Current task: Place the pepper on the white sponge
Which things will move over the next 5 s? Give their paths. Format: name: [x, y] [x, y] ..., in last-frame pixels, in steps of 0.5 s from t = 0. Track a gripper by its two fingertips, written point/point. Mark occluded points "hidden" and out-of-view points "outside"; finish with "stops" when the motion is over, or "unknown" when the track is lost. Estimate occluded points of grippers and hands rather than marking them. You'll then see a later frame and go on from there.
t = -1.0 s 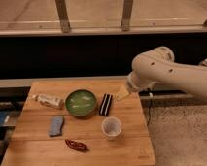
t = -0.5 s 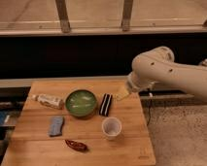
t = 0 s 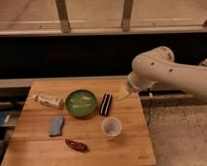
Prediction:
robot's right gripper: [117, 98]/[137, 86] [117, 98]/[137, 86] [117, 98]/[137, 86] [117, 98]/[136, 85] [104, 108]/[120, 91] [87, 121]/[103, 101] [88, 121]/[103, 101] [76, 135]/[89, 112] [67, 148]/[78, 125] [66, 150]/[77, 127] [69, 153]/[80, 131]

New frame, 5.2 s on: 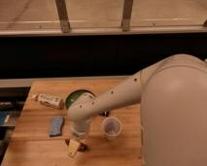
dark red pepper: [77, 146] [77, 146] [75, 148] [74, 149] [74, 142] [75, 135] [73, 127] [65, 122] [59, 123] [57, 125] [56, 125]
robot's right gripper: [71, 155]/[82, 133] [68, 159]/[80, 137] [67, 159]/[77, 141] [69, 155]/[72, 149] [71, 150]/[71, 149] [74, 136]/[74, 134] [71, 127]/[72, 126] [62, 121]/[62, 120] [56, 122]/[57, 121] [54, 126]/[54, 124] [53, 130]/[54, 121]

